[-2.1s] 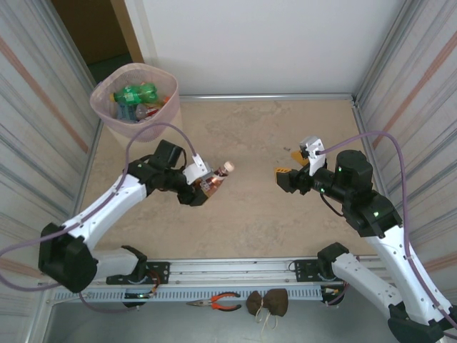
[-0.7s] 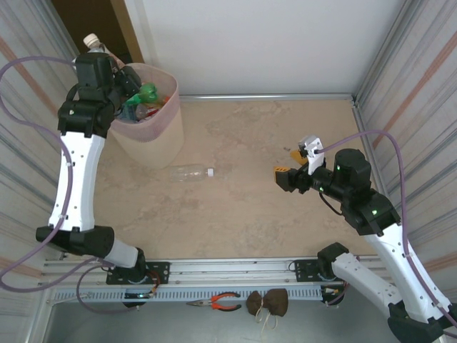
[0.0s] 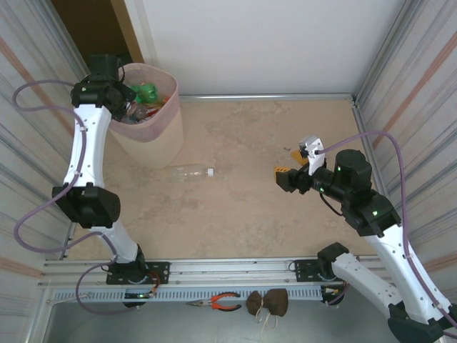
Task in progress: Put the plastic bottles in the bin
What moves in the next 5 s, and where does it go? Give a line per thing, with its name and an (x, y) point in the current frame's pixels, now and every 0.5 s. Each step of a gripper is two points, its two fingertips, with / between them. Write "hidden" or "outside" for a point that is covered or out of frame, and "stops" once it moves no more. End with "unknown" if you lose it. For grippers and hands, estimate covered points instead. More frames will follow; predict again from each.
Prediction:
robot's left gripper: (120, 110)/(128, 97) (119, 111)/(130, 90) (115, 92)/(125, 78) (116, 85)/(125, 76) (114, 98)/(121, 89) (114, 82)/(123, 75) (147, 97)/(157, 93) (146, 111)/(157, 107) (146, 105)/(158, 103) (189, 106)/(200, 115) (198, 137)/(205, 153)

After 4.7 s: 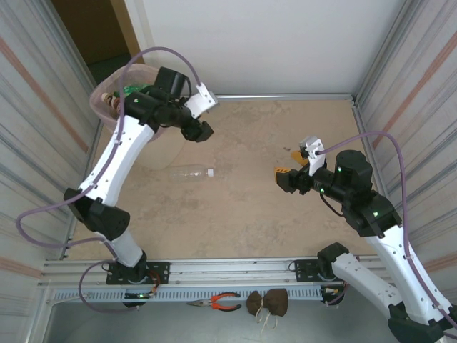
clear plastic bottle with white cap: (190, 173) (190, 173) (190, 173) (190, 173) (188, 171) (188, 160) (187, 127) (166, 93) (150, 81) (146, 94) (152, 97)
robot's left gripper: (201, 117)/(210, 131) (195, 149)/(200, 165) (189, 157)/(195, 178) (187, 165)/(192, 185) (185, 175)/(189, 189) (185, 171)/(190, 184) (190, 135)/(198, 148) (172, 95)/(185, 107) (145, 82)/(160, 89) (146, 99)/(160, 104) (143, 99)/(162, 107)

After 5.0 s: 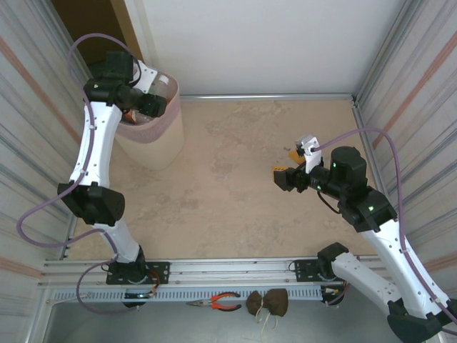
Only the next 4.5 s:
clear plastic bottle with white cap: (152, 97) (151, 91) (152, 89) (152, 88) (151, 86) stops
robot's left gripper: (143, 99)/(162, 107) (146, 100)/(162, 106) (154, 81)/(161, 84) (164, 93)/(169, 95) (163, 93)/(169, 95) (148, 96)/(158, 99) (137, 147)/(157, 150) (133, 171)/(159, 171) (139, 167)/(163, 168) (144, 160)/(167, 163)
robot's right gripper: (273, 167)/(289, 155) (273, 167)/(289, 154) (273, 166)/(288, 154) (274, 167)/(290, 154) (275, 166)/(291, 153) (282, 160)/(301, 149) (298, 158)/(321, 153) (315, 165)/(341, 169) (311, 162)/(334, 166) (304, 157)/(327, 160)

